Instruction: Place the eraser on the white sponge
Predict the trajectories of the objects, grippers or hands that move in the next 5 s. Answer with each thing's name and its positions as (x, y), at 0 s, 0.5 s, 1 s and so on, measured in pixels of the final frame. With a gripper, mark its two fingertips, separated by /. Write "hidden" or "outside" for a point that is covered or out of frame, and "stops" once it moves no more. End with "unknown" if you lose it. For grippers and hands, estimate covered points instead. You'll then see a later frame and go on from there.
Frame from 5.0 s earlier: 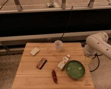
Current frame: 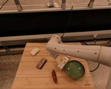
robot's right gripper: (58, 63)/(50, 54) (56, 63)/(48, 55) (55, 63)/(46, 56) (54, 64)/(44, 58) (53, 64)/(43, 59) (51, 65)/(41, 61) (50, 66)/(40, 62) (50, 67)/(39, 63) (50, 68)/(39, 64) (49, 68)/(39, 65) (48, 68)/(38, 65)

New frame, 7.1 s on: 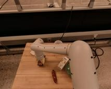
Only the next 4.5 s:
dark rectangular eraser: (41, 60) (41, 59) (41, 56) (41, 54) (39, 52) (38, 51) (36, 51) (34, 50) (34, 48) (35, 47)
robot's right gripper: (41, 64)/(40, 64) (40, 63)/(40, 63) (40, 60)/(40, 60) (41, 58)/(41, 58) (39, 56)/(39, 56) (37, 55)/(36, 55) (36, 55)/(35, 55) (34, 55)/(33, 55) (34, 52)/(34, 52) (37, 51)/(32, 51)

